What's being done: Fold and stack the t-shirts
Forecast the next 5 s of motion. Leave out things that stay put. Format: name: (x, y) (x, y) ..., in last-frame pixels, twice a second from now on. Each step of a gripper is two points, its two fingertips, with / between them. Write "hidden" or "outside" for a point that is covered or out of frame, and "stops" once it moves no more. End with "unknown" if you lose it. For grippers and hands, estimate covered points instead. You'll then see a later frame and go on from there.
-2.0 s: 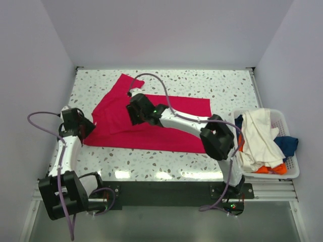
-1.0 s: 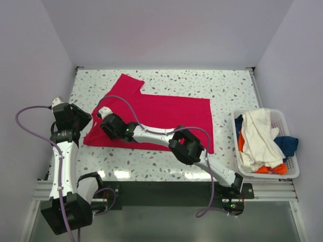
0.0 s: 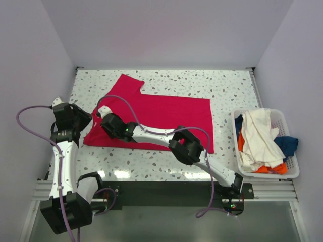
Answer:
robot's left gripper: (86, 120)/(90, 115) (86, 120)/(91, 115) (86, 121)/(91, 115) (86, 121)/(91, 115) (86, 121)/(91, 115) (86, 121)/(91, 115) (86, 121)/(91, 115) (87, 122)/(92, 116) (88, 123)/(92, 117) (92, 127)/(96, 121) (107, 131)/(111, 126)
robot's right gripper: (109, 131)/(113, 128) (108, 132)/(112, 129) (109, 133)/(112, 131) (110, 133)/(112, 131) (111, 131)/(114, 130) (114, 128)/(115, 127) (122, 118)/(123, 118) (126, 114)/(128, 114) (131, 113)/(133, 112) (133, 110)/(141, 108) (156, 113)/(169, 110)

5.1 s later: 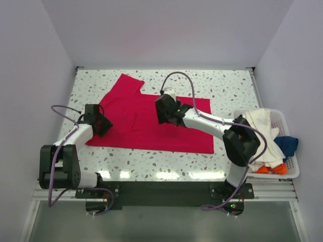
red t-shirt: (148, 120) (148, 119) (148, 117) (148, 117) (147, 117) (153, 119) (155, 121) stops
robot's left gripper: (107, 131)/(112, 125) (106, 127)/(110, 122) (105, 122)/(109, 117) (104, 113)/(109, 108) (114, 94)/(120, 90) (132, 83)/(141, 80) (136, 83)/(145, 79) (139, 83)/(149, 79) (138, 79)/(147, 74) (132, 126)/(141, 122) (133, 132)/(140, 129)
robot's right gripper: (162, 118)/(175, 116) (179, 135)/(192, 133) (178, 136)/(190, 135) (159, 150)/(171, 146) (148, 152)/(163, 147) (164, 143)/(179, 140) (162, 156)/(176, 152) (162, 158)/(178, 153) (173, 133)/(189, 132) (175, 122)/(190, 124) (176, 121)/(191, 123)

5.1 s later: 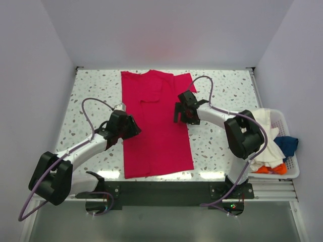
red t-shirt: (156, 123) (156, 123) (156, 123) (156, 123) (156, 123) (156, 123) (158, 123) (160, 124) (162, 125) stops
robot's left gripper: (134, 133)/(141, 130) (137, 135)/(144, 132) (146, 139)/(153, 138) (137, 143)/(144, 141) (130, 146)/(136, 143) (129, 145)/(136, 142) (132, 144)/(138, 141) (142, 148)/(148, 146) (141, 149)/(150, 146) (144, 117)/(153, 115) (155, 117)/(164, 116)
robot's right gripper: (177, 122)/(191, 123) (179, 119)/(193, 122) (182, 110)/(195, 114) (179, 103)/(192, 107) (184, 97)/(196, 101) (188, 92)/(199, 98) (188, 95)/(199, 100) (187, 109)/(199, 114) (181, 118)/(194, 122) (190, 99)/(201, 105) (187, 86)/(195, 91)

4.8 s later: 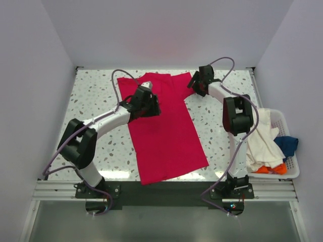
red t-shirt: (163, 126) (163, 126) (163, 126) (163, 127) (162, 121) (161, 119) (160, 120) (159, 121) (159, 125) (156, 126) (151, 125)
robot's left gripper: (152, 113)/(161, 112) (144, 110)/(154, 107) (124, 90)/(134, 87) (124, 97)/(131, 95) (118, 124)/(124, 120) (121, 143)/(127, 137) (122, 132)/(129, 127) (119, 133)/(126, 127) (115, 137)/(122, 132) (108, 140)/(114, 134) (102, 139)/(110, 132)
robot's right gripper: (188, 87)/(197, 92) (189, 94)/(198, 99) (166, 135)/(179, 135) (165, 152)/(179, 149) (183, 131)/(197, 132) (181, 116)/(196, 117) (189, 129)/(204, 132) (192, 138)/(206, 143) (196, 147)/(210, 153) (192, 143)/(206, 147) (191, 141)/(205, 145)

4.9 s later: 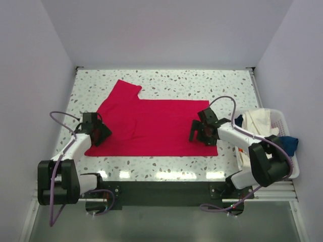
red t-shirt: (151, 125) (151, 125) (151, 125) (151, 125) (151, 124) (151, 123) (151, 121) (151, 121) (150, 120) (150, 118) (149, 117)
robot's left gripper: (103, 141)/(110, 134) (102, 94)/(111, 88) (111, 81)/(120, 79) (116, 83)/(126, 82) (125, 82)/(128, 82) (122, 76)/(123, 76) (122, 71)/(123, 71) (123, 69)/(124, 69) (123, 69)/(124, 69) (123, 65)/(124, 65) (122, 70)/(122, 70)
robot's right gripper: (190, 141)/(205, 144) (184, 106)/(198, 109) (188, 100)/(201, 104) (187, 96)/(199, 100) (188, 96)/(200, 100) (193, 94)/(205, 99) (200, 98)/(212, 102) (203, 100)/(212, 103) (206, 99)/(210, 100) (208, 97)/(208, 97) (208, 100)/(208, 100)

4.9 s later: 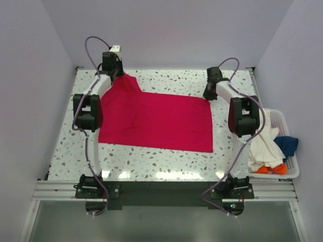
red t-shirt: (149, 116) (149, 117) (149, 124) (149, 126) (149, 128) stops
robot's left gripper: (122, 69)/(123, 69) (115, 70)/(115, 70) (109, 87)/(109, 87) (106, 91)/(107, 91) (105, 97)/(106, 97) (106, 105)/(107, 105) (103, 106)/(103, 106) (105, 114)/(105, 113) (106, 119)/(107, 119) (104, 128)/(110, 125) (104, 127)/(112, 121)
robot's right gripper: (208, 98)/(208, 98) (210, 102)/(210, 102) (212, 108)/(212, 108) (213, 110)/(213, 110) (213, 113)/(213, 113) (212, 120)/(212, 120) (213, 120)/(213, 120) (210, 123)/(213, 124) (210, 122)/(214, 123) (205, 124)/(209, 126) (188, 124)/(193, 124)

